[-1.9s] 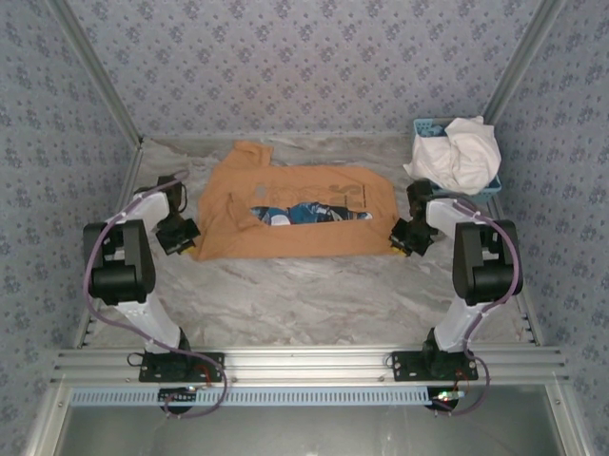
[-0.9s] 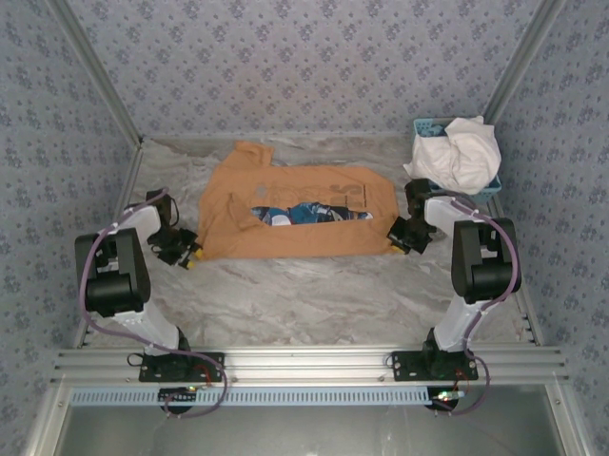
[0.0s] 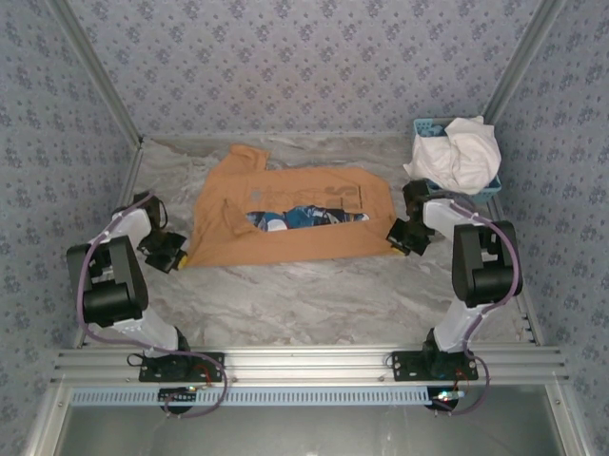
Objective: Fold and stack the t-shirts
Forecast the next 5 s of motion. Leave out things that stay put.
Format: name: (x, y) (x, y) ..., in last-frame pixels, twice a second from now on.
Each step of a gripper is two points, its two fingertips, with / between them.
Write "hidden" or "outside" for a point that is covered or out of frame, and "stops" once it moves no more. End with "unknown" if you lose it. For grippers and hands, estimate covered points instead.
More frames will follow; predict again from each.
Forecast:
orange t-shirt with blue print: (289, 214) (290, 227) (291, 240) stops
robot's left gripper: (179, 264)/(179, 264) (176, 290)/(176, 290) (179, 264)/(191, 251) (228, 262)/(237, 251) (236, 253)/(236, 253) (251, 228)/(251, 228) (264, 227)/(267, 227) (244, 220)/(259, 216) (257, 230)/(268, 227) (267, 229)/(267, 229) (258, 228)/(275, 227)
robot's right gripper: (396, 250)/(397, 250) (403, 278)/(404, 278) (391, 245)/(404, 253) (341, 230)/(356, 237) (340, 230)/(353, 236) (344, 229)/(356, 235) (346, 231)/(357, 237) (345, 233)/(357, 239) (345, 234)/(356, 240) (345, 235)/(356, 241) (348, 238)/(358, 244)

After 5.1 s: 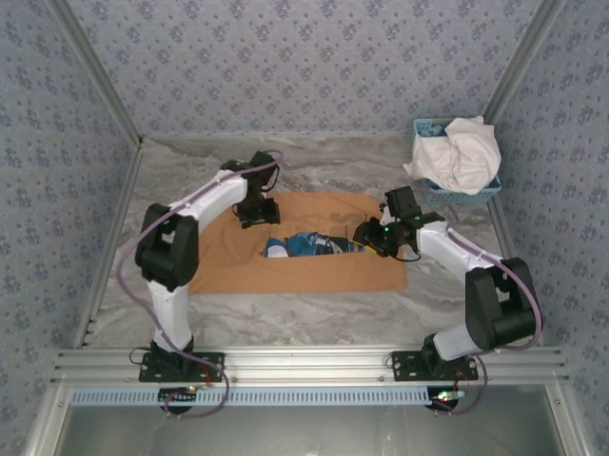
orange t-shirt with blue print: (291, 240) (291, 240) (292, 250) (292, 257) (292, 258) (292, 258) (293, 260) (296, 263) (298, 266) (297, 269) (296, 273)
robot's left gripper: (255, 224)/(271, 221) (214, 259)/(218, 256) (204, 274)/(207, 272) (196, 226)/(210, 216) (225, 186)/(235, 171) (234, 178)/(234, 178) (234, 177)/(234, 177) (233, 184)/(233, 184) (213, 235)/(213, 235) (202, 269)/(202, 269) (201, 280)/(201, 280)
robot's right gripper: (354, 240)/(364, 246) (380, 261)/(386, 266) (389, 273)/(393, 277) (381, 253)/(391, 260) (389, 213)/(398, 220) (388, 215)/(398, 221) (368, 212)/(380, 214) (373, 214)/(373, 213) (370, 212)/(371, 211) (378, 244)/(382, 243) (390, 249)/(401, 255)

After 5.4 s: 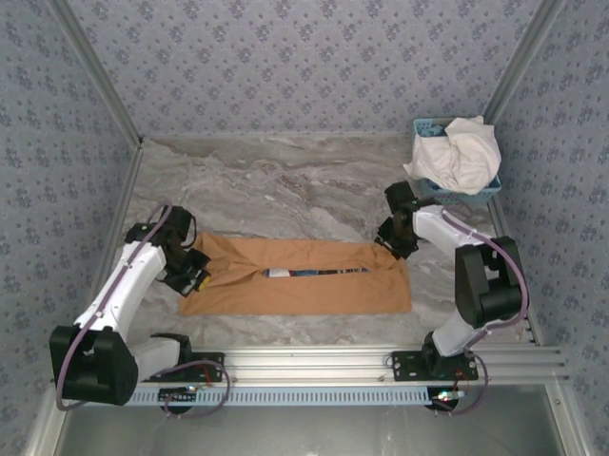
orange t-shirt with blue print: (296, 276) (296, 276) (296, 276) (296, 273) (295, 262) (295, 267) (296, 276) stops
robot's left gripper: (202, 282)/(202, 282) (203, 281)/(203, 281) (205, 281)/(205, 281) (211, 218)/(211, 218) (216, 173)/(216, 173) (207, 211)/(207, 211) (205, 273)/(205, 273) (198, 279)/(198, 279) (200, 295)/(200, 295) (199, 291)/(208, 284) (198, 261)/(202, 256)
robot's right gripper: (380, 246)/(388, 253) (377, 250)/(385, 256) (384, 258)/(385, 258) (396, 224)/(397, 225) (395, 206)/(395, 206) (399, 222)/(400, 222) (404, 263)/(405, 264) (404, 258)/(405, 259) (404, 271)/(404, 271) (404, 268)/(409, 271) (373, 249)/(379, 252)

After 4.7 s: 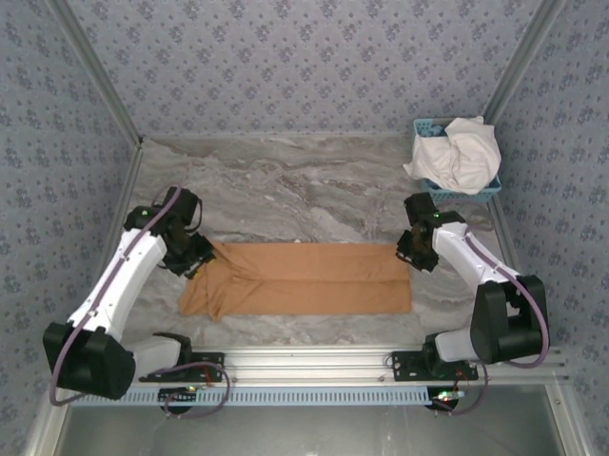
orange t-shirt with blue print: (296, 279) (296, 279) (296, 279) (296, 279) (296, 279) (296, 279) (296, 279) (296, 279) (297, 274) (296, 261) (293, 252)
robot's left gripper: (198, 268)/(206, 261) (200, 259)/(206, 254) (203, 259)/(210, 254) (209, 258)/(209, 258) (202, 265)/(202, 265) (201, 278)/(201, 278) (184, 268)/(194, 257) (189, 249)/(196, 242) (191, 248)/(191, 248) (187, 225)/(189, 223) (219, 236)/(228, 233)
robot's right gripper: (404, 260)/(410, 263) (365, 252)/(372, 255) (362, 250)/(368, 253) (362, 251)/(367, 253) (363, 251)/(366, 253) (362, 253)/(365, 255) (363, 251)/(365, 252) (370, 246)/(372, 248) (378, 249)/(380, 250) (374, 227)/(378, 229) (345, 207)/(356, 210)

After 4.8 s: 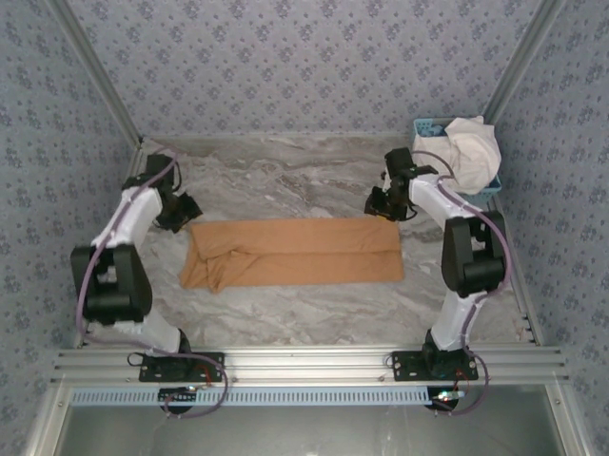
robot's left gripper: (184, 223)/(194, 216) (227, 253)/(237, 251) (230, 255)/(238, 254) (240, 256)/(240, 256) (254, 274)/(254, 274) (246, 278)/(254, 272) (203, 276)/(205, 274) (196, 259)/(202, 255) (198, 256)/(206, 251) (201, 250)/(209, 244) (196, 253)/(209, 244)
robot's right gripper: (367, 212)/(377, 215) (327, 223)/(338, 225) (327, 221)/(337, 223) (328, 225)/(337, 227) (329, 230)/(337, 232) (330, 234)/(339, 236) stops

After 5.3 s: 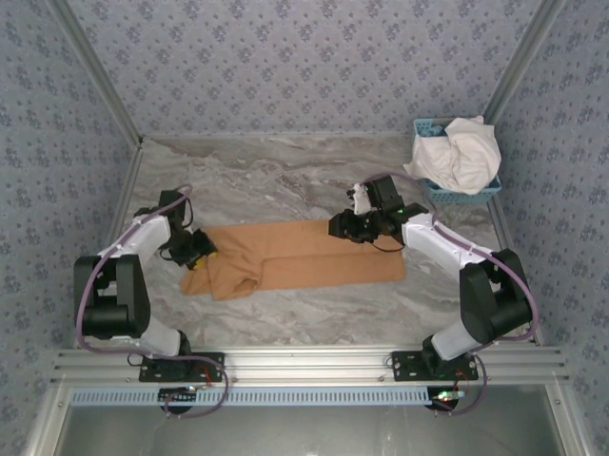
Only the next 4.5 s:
orange t-shirt with blue print: (291, 257) (291, 257) (292, 257) (292, 256) (292, 256) (293, 256) (293, 257) (291, 255) (310, 236) (324, 222)
robot's left gripper: (202, 261)/(211, 254) (207, 262)/(211, 259) (207, 249)/(207, 249) (204, 234)/(204, 234) (206, 229)/(214, 225) (247, 265)/(247, 265) (252, 268)/(253, 267) (248, 278)/(248, 277) (255, 213)/(256, 213) (293, 171)/(298, 167)
robot's right gripper: (326, 232)/(333, 234) (324, 231)/(331, 233) (324, 231)/(331, 233) (324, 230)/(330, 232) (326, 229)/(332, 231) (354, 227)/(358, 230) (363, 228)/(367, 230) (369, 227)/(374, 229) (385, 266)/(389, 269) (335, 284)/(339, 287)

